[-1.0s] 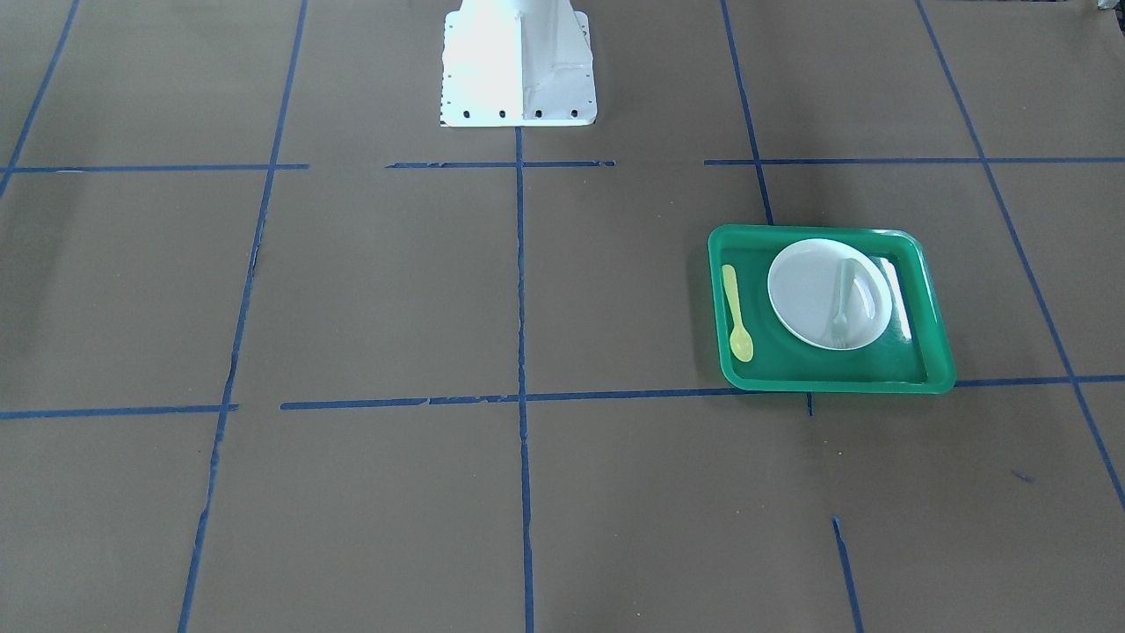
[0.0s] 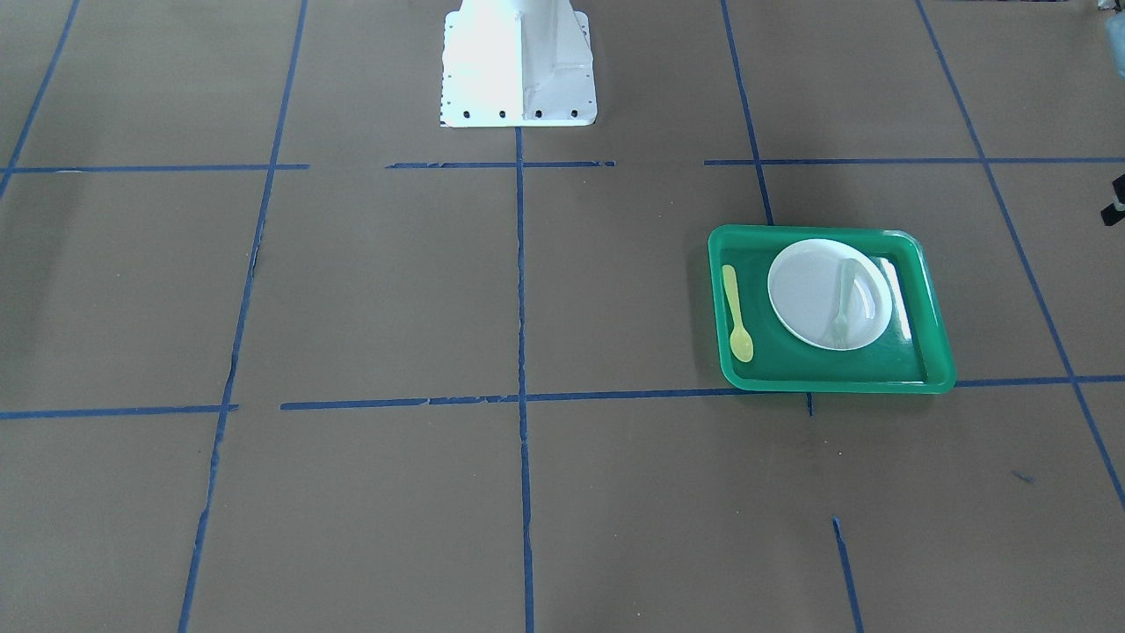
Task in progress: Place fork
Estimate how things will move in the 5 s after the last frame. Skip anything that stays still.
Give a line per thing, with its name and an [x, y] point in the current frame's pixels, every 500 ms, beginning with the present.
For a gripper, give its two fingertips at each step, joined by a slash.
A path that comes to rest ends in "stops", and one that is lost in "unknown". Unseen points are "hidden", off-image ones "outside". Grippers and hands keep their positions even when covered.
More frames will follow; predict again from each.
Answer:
pale translucent plastic fork: [844, 301] [844, 301] [844, 301] [844, 301] [843, 301] [839, 301] [835, 301] [829, 298] [871, 301] [902, 308] [921, 315]
robot's left gripper: outside/[1102, 222] [1051, 261]/[984, 252] [954, 277]/[891, 270] [887, 293]/[828, 289] [863, 300]/[811, 296] [853, 304]/[808, 300] [836, 305]/[820, 304] [830, 301]/[820, 300] [864, 297]/[854, 296] [920, 310]/[910, 309] [921, 313]/[911, 312]

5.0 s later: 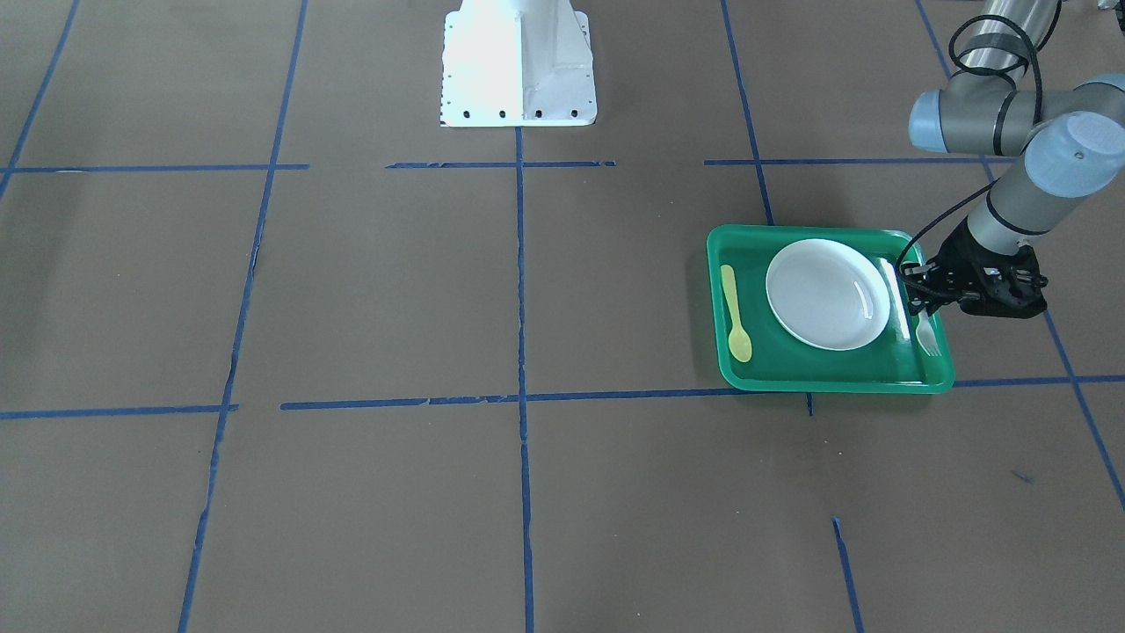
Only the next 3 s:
robot's left gripper: [921, 313]/[911, 312] [932, 312]/[904, 309] [1034, 316]/[966, 301] outside/[1101, 269] outside outside outside

